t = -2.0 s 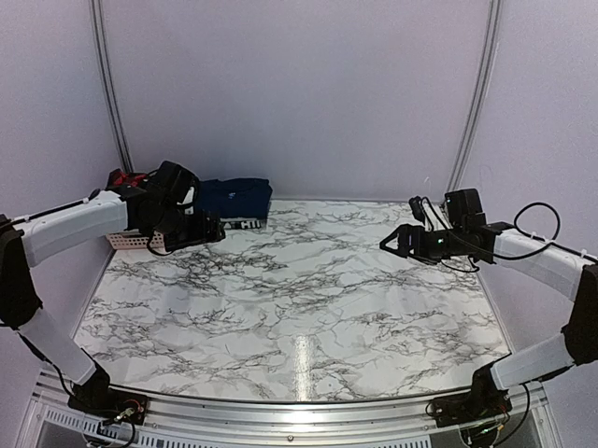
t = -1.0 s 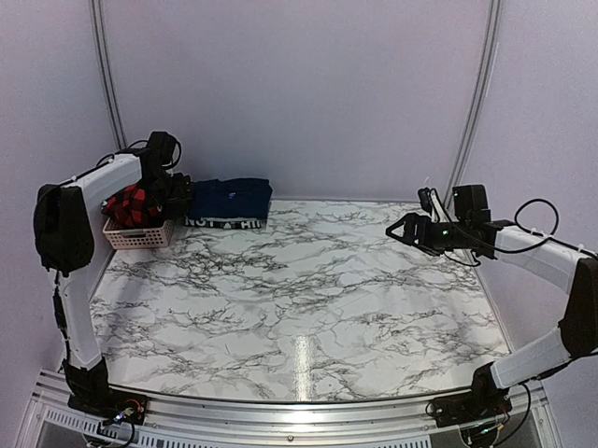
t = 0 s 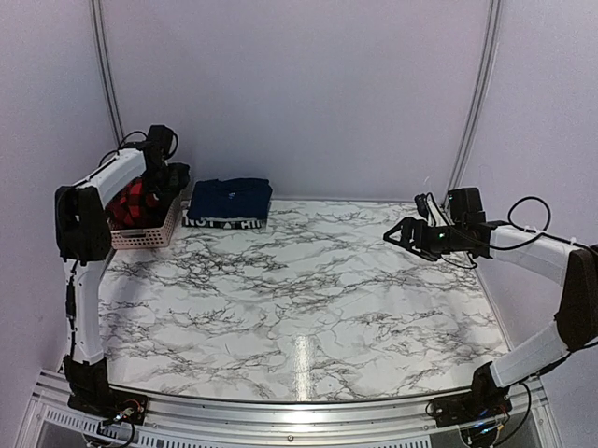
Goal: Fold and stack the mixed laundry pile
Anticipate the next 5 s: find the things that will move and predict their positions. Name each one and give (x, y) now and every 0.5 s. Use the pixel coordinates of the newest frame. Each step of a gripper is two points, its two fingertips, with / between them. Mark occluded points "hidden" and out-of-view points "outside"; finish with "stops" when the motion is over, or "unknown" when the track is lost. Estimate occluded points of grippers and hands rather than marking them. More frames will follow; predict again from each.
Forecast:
dark green plaid skirt: (164, 187) (147, 164) (141, 152) (136, 151) (129, 132) (131, 121) (223, 125) (345, 169) (305, 294) (305, 293) (307, 285)
red and black plaid shirt: (132, 200) (134, 194) (134, 179) (128, 183) (126, 182) (118, 216) stops
robot's left gripper: (163, 187)/(163, 187) (127, 136)/(127, 136) (114, 94)/(114, 94) (104, 81)/(104, 81) (94, 49)/(94, 49) (108, 31)/(108, 31) (233, 31)/(233, 31) (257, 53)/(257, 53) (173, 233)/(199, 215) (217, 274)/(240, 277) (222, 297)/(241, 306)
robot's right gripper: (385, 237)/(406, 247) (382, 239)/(403, 249) (380, 236)/(399, 246) (378, 235)/(397, 245) (376, 233)/(394, 243) (376, 231)/(393, 242) (375, 224)/(392, 234) (377, 229)/(393, 240) (382, 244)/(400, 250) (357, 290)/(372, 292) (363, 268)/(376, 273)

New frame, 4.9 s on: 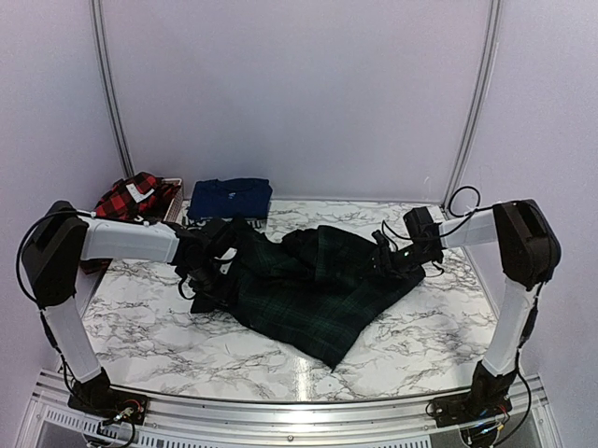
dark green plaid skirt: (305, 286) (322, 280) (320, 280) (320, 262) (320, 244) (320, 222) (319, 188) (295, 135) (298, 263) (296, 277) (297, 283)
robot's left gripper: (218, 294)/(236, 302) (221, 286)/(244, 292) (205, 329)/(224, 321) (232, 329)/(246, 322) (252, 297)/(252, 297) (251, 149)/(251, 149) (223, 113)/(223, 113) (221, 91)/(221, 91) (207, 264)/(229, 257) (216, 231)/(250, 233) (234, 272)/(247, 279)
robot's right gripper: (360, 275)/(373, 281) (382, 244)/(397, 250) (396, 311)/(411, 318) (388, 316)/(398, 323) (394, 293)/(394, 293) (405, 160)/(405, 160) (417, 119)/(417, 119) (384, 93)/(384, 93) (402, 216)/(421, 233) (371, 248)/(389, 255) (359, 288)/(376, 293)

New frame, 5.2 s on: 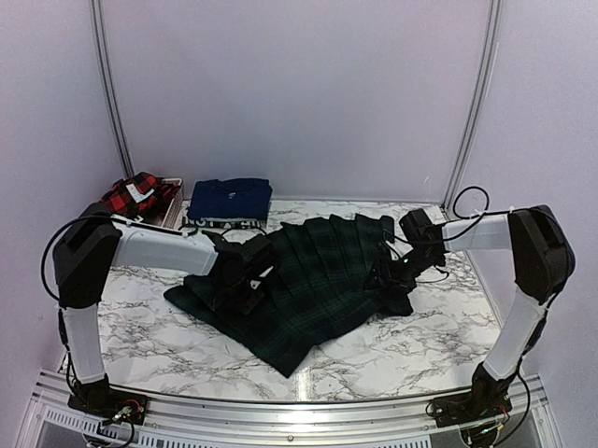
dark green plaid skirt: (298, 287) (304, 331) (291, 333) (291, 333) (291, 333) (288, 339) (283, 352) (274, 346) (268, 315) (273, 299) (273, 299)
robot's left gripper: (240, 302)/(250, 311) (290, 368)/(305, 384) (236, 285)/(261, 293) (254, 245)/(279, 248) (235, 241)/(260, 242) (208, 234)/(235, 234) (174, 239)/(203, 236) (210, 305)/(232, 307) (227, 251)/(248, 248) (177, 270)/(202, 248) (196, 289)/(213, 264)
robot's right gripper: (365, 288)/(383, 292) (342, 272)/(356, 274) (346, 255)/(362, 254) (363, 260)/(379, 259) (361, 263)/(363, 263) (327, 243)/(327, 243) (333, 345)/(333, 345) (328, 358)/(328, 358) (321, 309)/(321, 309) (325, 302)/(325, 302) (326, 301)/(326, 301)

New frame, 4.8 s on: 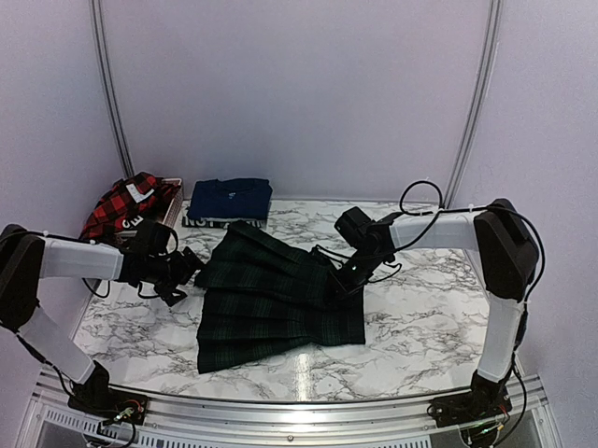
dark green plaid skirt: (273, 299) (273, 299) (274, 296) (273, 300) (274, 311) (274, 310) (276, 308) (279, 306) (282, 304) (288, 307) (288, 307)
robot's left gripper: (186, 294)/(206, 267) (206, 276)/(212, 267) (203, 228)/(203, 228) (207, 284)/(207, 284) (188, 332)/(203, 320) (201, 318)/(226, 312) (205, 319)/(223, 318) (200, 266)/(231, 267) (223, 306)/(249, 314) (265, 298)/(281, 327) (312, 341)/(312, 374)
robot's right gripper: (326, 301)/(326, 301) (327, 298)/(327, 298) (330, 267)/(330, 267) (351, 297)/(351, 297) (342, 336)/(356, 328) (358, 326)/(371, 324) (343, 364)/(352, 362) (337, 282)/(348, 282) (341, 309)/(355, 307) (364, 311)/(383, 309) (382, 346)/(399, 350)

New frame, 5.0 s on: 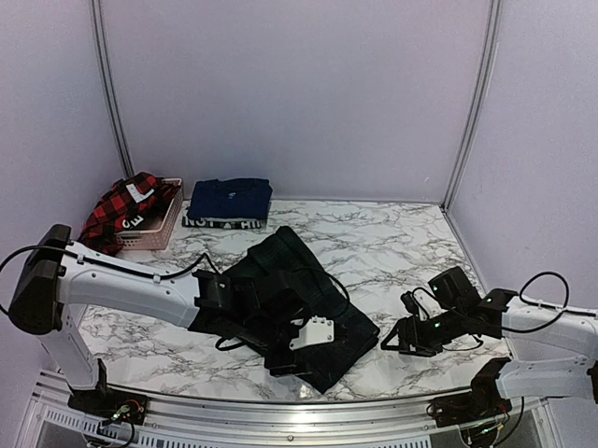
dark green plaid skirt: (288, 307) (288, 307) (288, 307) (288, 307) (288, 307) (288, 307) (286, 312) (284, 314) (283, 311) (277, 309) (272, 311)
robot's left gripper: (312, 340)/(312, 372) (320, 348)/(316, 375) (317, 362)/(317, 362) (303, 357)/(303, 357) (285, 353)/(284, 371) (274, 299)/(300, 334) (247, 307)/(270, 320) (246, 304)/(270, 339) (275, 351)/(289, 392) (290, 358)/(299, 394) (291, 364)/(291, 365)
robot's right gripper: (382, 346)/(399, 350) (366, 339)/(384, 341) (359, 334)/(377, 335) (371, 338)/(377, 339) (372, 336)/(385, 339) (360, 323)/(377, 326) (332, 331)/(344, 330) (326, 342)/(342, 343) (301, 312)/(312, 311) (287, 323)/(295, 323) (278, 327)/(285, 326)

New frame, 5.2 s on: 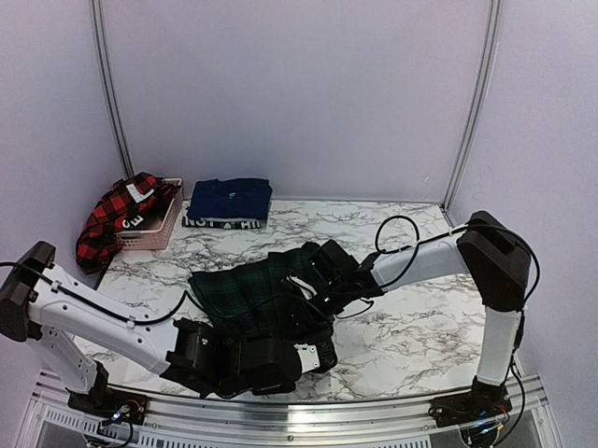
dark green plaid skirt: (270, 313) (279, 336) (283, 345) (278, 341) (278, 340) (278, 340) (278, 339) (279, 337) (280, 322) (280, 302) (280, 302)
robot's left gripper: (289, 357)/(290, 358) (288, 390)/(288, 392) (290, 382)/(290, 383) (278, 327)/(279, 328) (278, 309)/(279, 313) (239, 238)/(266, 262) (235, 286)/(259, 280) (248, 318)/(271, 307) (248, 289)/(266, 280) (202, 278)/(229, 261) (197, 327)/(222, 306)
robot's right gripper: (281, 334)/(290, 332) (274, 283)/(283, 281) (269, 293)/(279, 290) (271, 319)/(276, 317) (274, 320)/(280, 319) (324, 225)/(335, 227) (299, 300)/(309, 301) (285, 315)/(297, 318) (285, 296)/(296, 299) (319, 260)/(342, 268) (336, 316)/(364, 325)

